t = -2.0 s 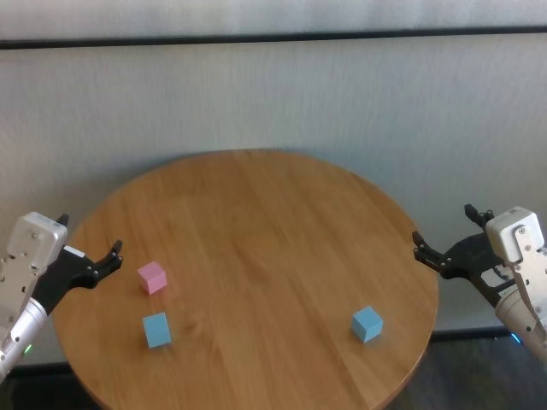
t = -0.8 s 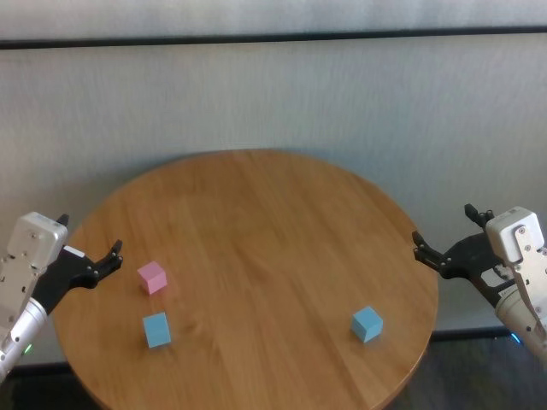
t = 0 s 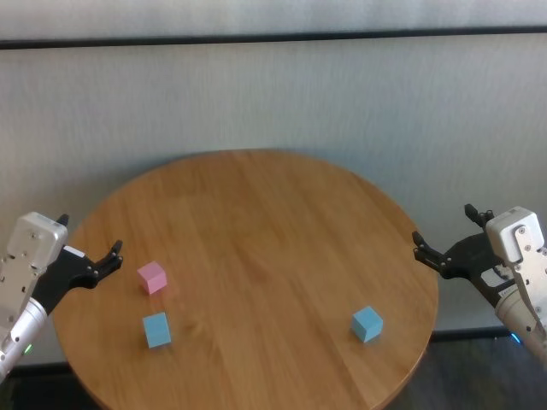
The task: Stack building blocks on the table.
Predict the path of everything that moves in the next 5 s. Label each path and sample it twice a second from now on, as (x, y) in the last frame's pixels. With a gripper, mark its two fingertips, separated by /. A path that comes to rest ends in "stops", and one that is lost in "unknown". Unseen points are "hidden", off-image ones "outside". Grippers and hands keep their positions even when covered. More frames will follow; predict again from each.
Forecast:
robot's left gripper: (68, 208)/(118, 233) (68, 208)/(118, 233) (70, 210)/(119, 235) (80, 228)/(127, 254) (105, 260)/(145, 292) (128, 284)/(162, 321) (136, 290)/(166, 327) (136, 293)/(162, 330) (144, 294)/(168, 332) (150, 293)/(173, 331) (152, 293)/(175, 331)

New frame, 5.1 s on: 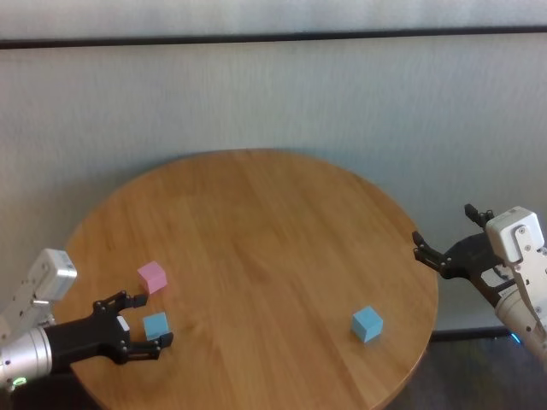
light blue cube: (157, 330) (157, 330) (157, 330) (157, 330) (156, 328) (160, 324) (193, 319) (225, 314) (242, 319) (250, 324) (251, 325)
robot's left gripper: (152, 293)/(176, 331) (154, 296)/(178, 334) (155, 298)/(179, 335) (155, 298)/(179, 334) (159, 303)/(176, 329) (167, 306)/(177, 322) (195, 299)/(204, 314) (233, 296)/(242, 313) (259, 304)/(267, 321) (264, 308)/(272, 325) (264, 308)/(272, 326)

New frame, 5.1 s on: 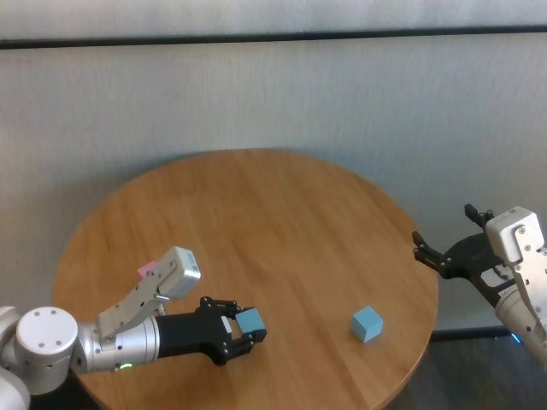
robot's left gripper: (263, 308)/(272, 327) (261, 302)/(275, 331) (228, 263)/(254, 301) (141, 219)/(182, 249) (100, 219)/(145, 246) (103, 220)/(148, 247) stops
robot's right gripper: (415, 231)/(462, 207) (415, 231)/(462, 207) (415, 231)/(462, 207) (415, 231)/(462, 207) (414, 232)/(461, 208) (404, 247)/(451, 226) (380, 278)/(425, 259) (357, 305)/(400, 282) (350, 320)/(390, 295) (347, 321)/(389, 299) (346, 322)/(387, 301)

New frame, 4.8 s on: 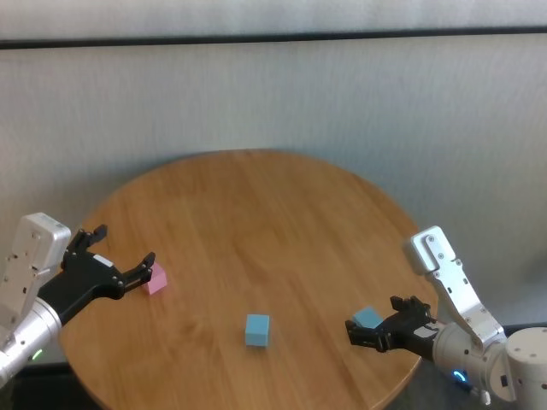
light blue cube: (367, 325) (367, 325) (367, 325) (367, 324) (369, 323) (370, 319) (364, 303) (331, 292) (308, 296) (291, 306) (275, 316)
robot's right gripper: (346, 322)/(387, 301) (345, 324)/(386, 303) (344, 325)/(385, 304) (347, 323)/(382, 305) (353, 320)/(377, 307) (357, 317)/(373, 308) (350, 296)/(364, 285) (323, 296)/(333, 279) (297, 300)/(303, 282) (277, 317)/(279, 297) (267, 333)/(267, 313)

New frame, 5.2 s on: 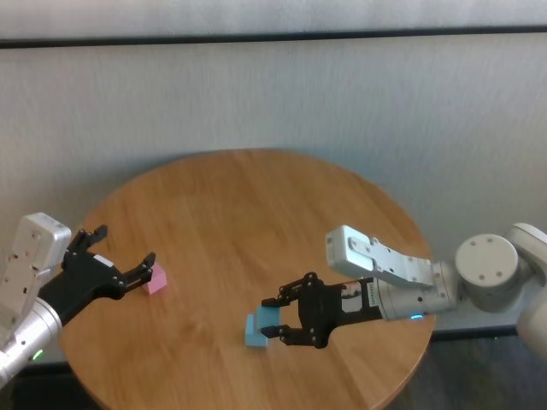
light blue cube: (268, 320) (262, 319) (258, 319) stops
robot's right gripper: (263, 331)/(263, 312) (256, 329)/(256, 309) (252, 328)/(252, 309) (251, 325)/(252, 306) (250, 323)/(252, 305) (248, 321)/(250, 303) (247, 323)/(249, 302) (246, 330)/(250, 297) (250, 324)/(257, 278) (276, 248)/(301, 206) (340, 188)/(383, 158)

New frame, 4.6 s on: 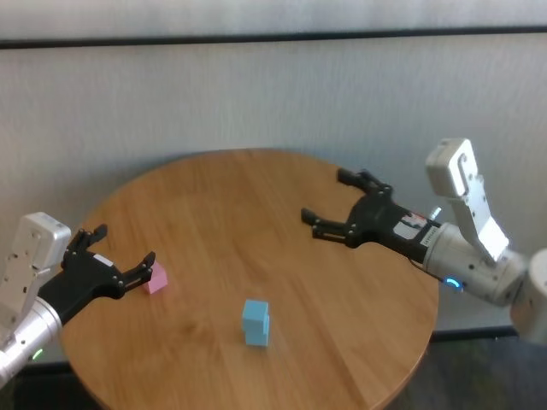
robot's left gripper: (107, 219)/(152, 246) (107, 219)/(152, 246) (107, 219)/(152, 246) (119, 224)/(162, 251) (137, 232)/(174, 261) (134, 234)/(168, 263) (144, 236)/(174, 265) (140, 238)/(169, 267) (145, 249)/(173, 277) stops
robot's right gripper: (288, 231)/(318, 192) (348, 184)/(392, 155) (360, 176)/(407, 147) (357, 177)/(404, 149) stops

